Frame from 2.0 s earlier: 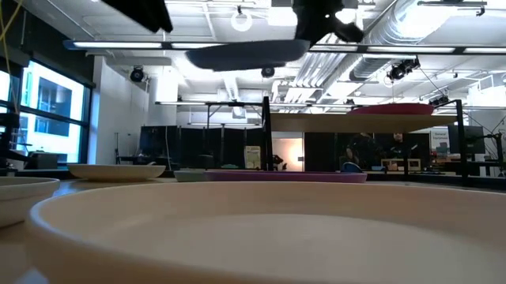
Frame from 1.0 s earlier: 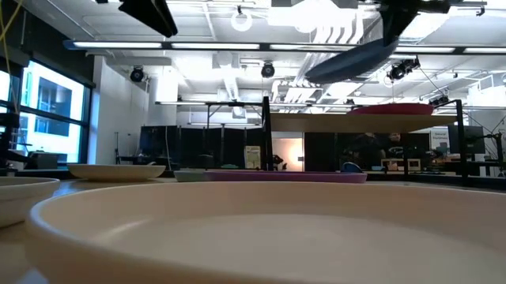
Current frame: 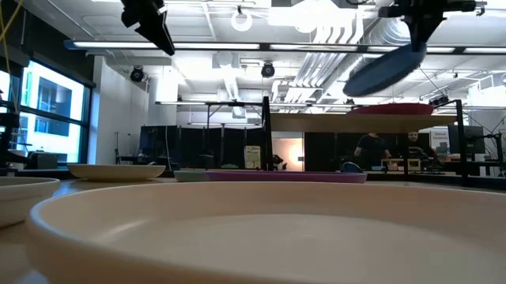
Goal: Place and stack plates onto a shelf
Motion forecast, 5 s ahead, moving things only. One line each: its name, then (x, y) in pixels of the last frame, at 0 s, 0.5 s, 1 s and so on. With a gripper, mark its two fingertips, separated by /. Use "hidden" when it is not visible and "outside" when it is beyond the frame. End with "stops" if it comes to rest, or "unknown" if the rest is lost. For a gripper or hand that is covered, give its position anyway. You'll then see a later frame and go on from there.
blue plate: (385, 69) (387, 71) (382, 93) (380, 102) (380, 102) (382, 103) (384, 104) stops
robot's left gripper: (174, 51)/(174, 54) (172, 55)/(172, 58) (172, 56)/(172, 59) (170, 57)/(170, 60) (168, 59)/(168, 63) (167, 60)/(168, 63) (167, 60)/(168, 63) (166, 65)/(167, 67) (148, 81)/(151, 82) (143, 107)/(147, 108) (125, 137)/(128, 139)
robot's right gripper: (417, 51)/(417, 51) (419, 53)/(419, 53) (414, 58)/(418, 57) (403, 65)/(407, 65) (349, 75)/(353, 76) (337, 94)/(341, 95) (351, 97)/(354, 97) (342, 92)/(346, 93) (330, 85)/(333, 86) (325, 83)/(328, 85) (323, 83)/(327, 85)

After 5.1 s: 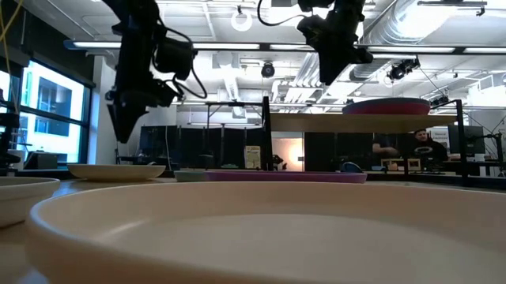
beige plate: (116, 172) (116, 172) (116, 172) (114, 171) (105, 166) (129, 139) (162, 112) (195, 85) (213, 78) (231, 71) (241, 66)
robot's left gripper: (121, 140)/(123, 142) (112, 157)/(115, 159) (105, 172)/(107, 175) (104, 172)/(105, 174) (97, 167)/(97, 167) (129, 135)/(129, 135) (155, 99)/(155, 99) (169, 84)/(169, 84) (187, 74)/(187, 74) (190, 75)/(190, 75) (201, 70)/(201, 70)
robot's right gripper: (323, 83)/(327, 85) (323, 83)/(327, 85) (323, 83)/(326, 85) (322, 83)/(325, 84) (322, 83)/(326, 85) (321, 83)/(324, 85) (313, 81)/(321, 85) (287, 69)/(294, 74) (268, 49)/(273, 55) (274, 57)/(280, 64) (273, 57)/(279, 64)

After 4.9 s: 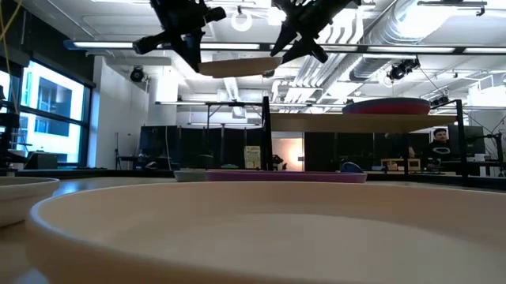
beige plate: (240, 67) (246, 63) (249, 63) (252, 68) (271, 69) (303, 68) (336, 66) (362, 74) (376, 83) (385, 90) (389, 92)
robot's left gripper: (200, 71)/(200, 71) (205, 68)/(205, 68) (209, 66)/(208, 67) (211, 65)/(207, 69) (204, 68)/(200, 73) (185, 73)/(185, 74) (182, 73)/(181, 74) (181, 73)/(180, 75) (181, 73)/(180, 74) (186, 70)/(186, 72) (186, 70)/(187, 72)
robot's right gripper: (273, 57)/(278, 64) (277, 63)/(282, 68) (281, 67)/(281, 67) (285, 70)/(285, 70) (301, 70)/(301, 70) (342, 63)/(342, 63) (371, 59)/(371, 59) (394, 72)/(394, 72) (415, 84)/(415, 84) (421, 86)/(421, 86) (426, 88)/(426, 88)

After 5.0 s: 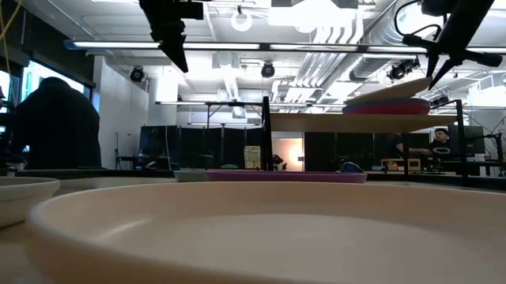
robot's left gripper: (186, 70)/(187, 72) (186, 70)/(187, 72) (186, 70)/(187, 72) (186, 70)/(187, 72) (186, 70)/(187, 72) (186, 70)/(187, 72) (186, 70)/(187, 72) (186, 70)/(187, 72) (186, 70)/(187, 72) (193, 66)/(191, 69) (198, 68)/(199, 66)
robot's right gripper: (426, 88)/(426, 88) (425, 91)/(425, 91) (424, 94)/(425, 94) (425, 95)/(425, 95) (420, 94)/(427, 96) (408, 90)/(427, 96) (412, 86)/(436, 94) (405, 64)/(424, 77) (404, 29)/(414, 52) outside/(401, 22) outside

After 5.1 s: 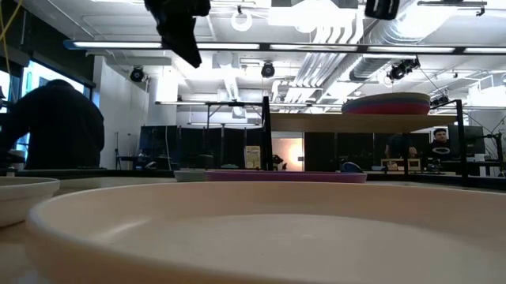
purple plate: (285, 179) (285, 179) (285, 179) (285, 179) (285, 179) (285, 179) (285, 179) (287, 179) (293, 174) (302, 162) (318, 132)
robot's left gripper: (198, 67)/(200, 64) (192, 66)/(195, 62) (186, 54)/(185, 46) (176, 45)/(174, 36) (171, 39)/(169, 28) stops
robot's right gripper: outside outside/(334, 6) (348, 28)/(324, 62) (361, 102)/(327, 117) (359, 165)/(324, 162) (357, 191)/(324, 182) (349, 189)/(330, 184) (357, 202)/(340, 196) (345, 197)/(343, 196) (342, 163)/(342, 163) (340, 112)/(340, 112)

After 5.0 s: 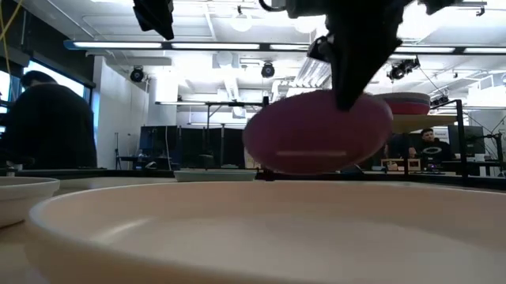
purple plate: (318, 132) (346, 82) (327, 31) (318, 17) (318, 34) (334, 30) (344, 35) (377, 48) (397, 70) (393, 86) (389, 93)
robot's left gripper: (171, 39)/(169, 28) (171, 39)/(168, 28) (171, 39)/(168, 28) (171, 39)/(168, 28) (171, 39)/(168, 28) (178, 45)/(176, 37) (181, 48)/(180, 43) (184, 61)/(186, 57) (184, 66)/(187, 62) stops
robot's right gripper: (340, 112)/(340, 112) (359, 52)/(359, 52) outside outside (305, 15)/(305, 15) (321, 10)/(321, 10) (331, 19)/(331, 19) (356, 27)/(356, 27) (388, 62)/(388, 62) (380, 81)/(380, 81) (377, 90)/(378, 90)

